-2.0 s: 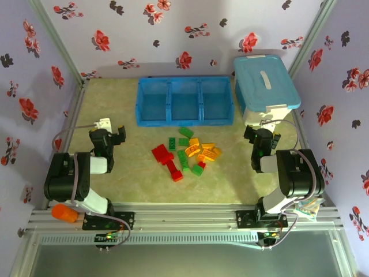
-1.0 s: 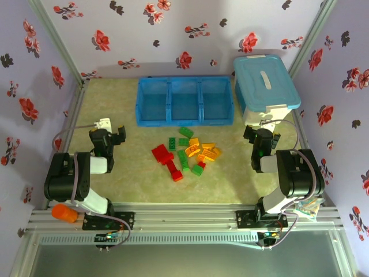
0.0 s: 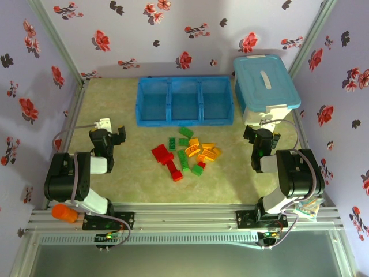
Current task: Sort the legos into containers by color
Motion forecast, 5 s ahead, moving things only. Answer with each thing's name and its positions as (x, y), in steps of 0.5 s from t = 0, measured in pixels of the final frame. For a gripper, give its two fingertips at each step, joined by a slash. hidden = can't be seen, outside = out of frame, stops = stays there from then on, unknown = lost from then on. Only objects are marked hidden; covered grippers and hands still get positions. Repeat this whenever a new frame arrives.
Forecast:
red lego brick: (157, 154) (157, 154) (157, 154) (157, 154) (157, 154) (157, 154) (157, 154) (153, 153) (149, 152) stops
robot's left gripper: (99, 129)/(119, 126) (99, 129)/(119, 126) (99, 129)/(119, 126) (99, 129)/(119, 126) (98, 129)/(118, 126) (104, 116)/(125, 110) (142, 145)/(156, 144) (151, 153)/(160, 152) (141, 150)/(152, 148) (145, 153)/(158, 151) (145, 153)/(154, 151)
robot's right gripper: (253, 126)/(272, 132) (253, 126)/(272, 132) (253, 126)/(272, 132) (253, 126)/(272, 132) (253, 126)/(272, 132) (245, 113)/(264, 121) (221, 140)/(239, 144) stops

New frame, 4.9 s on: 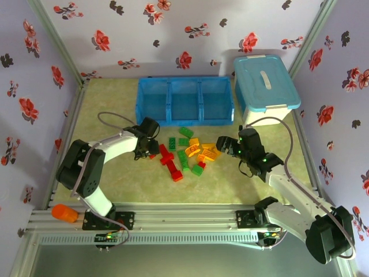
red lego brick: (150, 152) (150, 151) (150, 151) hidden hidden (157, 115) (154, 117) stops
robot's left gripper: (144, 153)/(155, 151) (147, 151)/(154, 149) (148, 151)/(153, 150) (152, 117)/(158, 117) (151, 107)/(157, 107) (147, 107)/(159, 106) (139, 119)/(153, 117) (131, 137)/(144, 135) (126, 148)/(139, 145) (124, 150)/(136, 147) (124, 151)/(136, 148)
robot's right gripper: (221, 141)/(237, 145) (221, 141)/(238, 145) (221, 141)/(237, 146) (221, 142)/(237, 147) (221, 144)/(237, 149) (219, 147)/(235, 150) (201, 146)/(218, 145) (174, 143)/(189, 138) (160, 146)/(173, 140) (158, 150)/(168, 144) (157, 154)/(166, 148)

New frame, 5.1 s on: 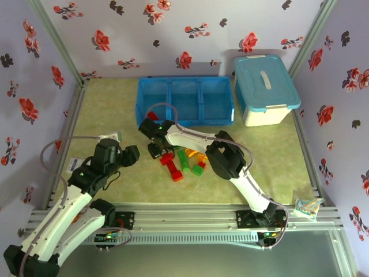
red lego brick: (163, 151) (162, 151) (158, 148) hidden hidden (157, 111) stops
robot's left gripper: (124, 152)/(136, 149) (123, 153)/(135, 149) (121, 153)/(132, 150) (121, 155)/(133, 152) (122, 156)/(134, 153) (130, 157)/(142, 155) (146, 162)/(159, 163) (158, 161)/(169, 162) (163, 156)/(174, 158) (162, 158)/(172, 161) (162, 158)/(167, 159)
robot's right gripper: (156, 154)/(165, 149) (158, 153)/(163, 150) (150, 137)/(155, 134) (156, 107)/(162, 105) (153, 105)/(159, 103) (149, 105)/(159, 102) (162, 103)/(176, 99) (182, 119)/(197, 116) (192, 121)/(208, 119) (197, 123)/(213, 121) (199, 124)/(215, 122)

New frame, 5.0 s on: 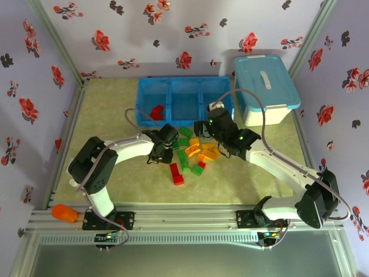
red lego brick: (174, 169) (174, 169) (174, 169) (174, 169) (174, 169) (174, 169) (174, 169) (174, 169) (174, 169) (166, 158) hidden
robot's left gripper: (162, 158)/(167, 159) (154, 141)/(160, 141) (149, 113)/(155, 113) (146, 107)/(156, 107) (139, 107)/(152, 107) (130, 133)/(142, 131) (127, 143)/(139, 141) (126, 146)/(138, 144) stops
robot's right gripper: (199, 124)/(215, 122) (206, 131)/(221, 130) (211, 138)/(226, 138) (209, 140)/(224, 140) (200, 144)/(215, 143) (176, 154)/(190, 150) (167, 166)/(180, 160) (167, 170)/(178, 165) (169, 170)/(177, 167) (164, 159)/(169, 157) (158, 116)/(163, 114)

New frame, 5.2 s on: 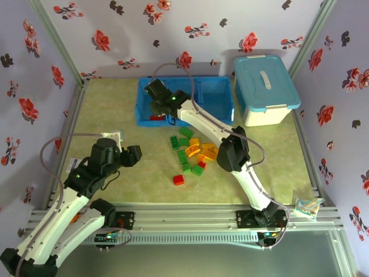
robot's left gripper: (127, 149)/(139, 148) (129, 151)/(141, 150) (132, 152)/(143, 151) (142, 156)/(153, 157) (153, 162)/(165, 165) (167, 162)/(178, 165) (177, 157)/(189, 159) (177, 157)/(186, 159) (173, 150)/(179, 151) (175, 115)/(181, 115) (175, 104)/(186, 105)
robot's right gripper: (157, 108)/(162, 107) (152, 106)/(157, 104) (150, 104)/(157, 102) (147, 97)/(161, 93) (166, 93)/(182, 90) (189, 113)/(205, 110) (204, 123)/(221, 122) (211, 125)/(227, 125) (213, 127)/(229, 128) (219, 140)/(235, 141) (220, 144)/(236, 146)

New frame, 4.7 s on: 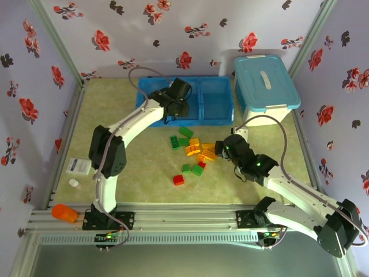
dark green lego brick: (175, 143) (175, 143) (175, 143) (175, 143) (175, 143) (174, 143) (173, 143) (172, 144) (174, 138) (189, 107) (184, 113)
robot's left gripper: (178, 110)/(183, 110) (174, 102)/(186, 102) (161, 116)/(174, 116) (142, 142)/(154, 141) (135, 149)/(147, 147) (134, 151)/(146, 149) (133, 151)/(145, 149) (133, 152)/(145, 149) (133, 151)/(144, 149) (136, 152)/(147, 150) (142, 154)/(153, 153)
robot's right gripper: (221, 143)/(237, 145) (219, 145)/(235, 146) (206, 144)/(223, 143) (178, 143)/(191, 139) (168, 143)/(179, 140) (169, 144)/(179, 141) (168, 144)/(177, 141) (167, 146)/(175, 143) (169, 142)/(174, 140) (187, 106)/(192, 106) (179, 104)/(191, 102)

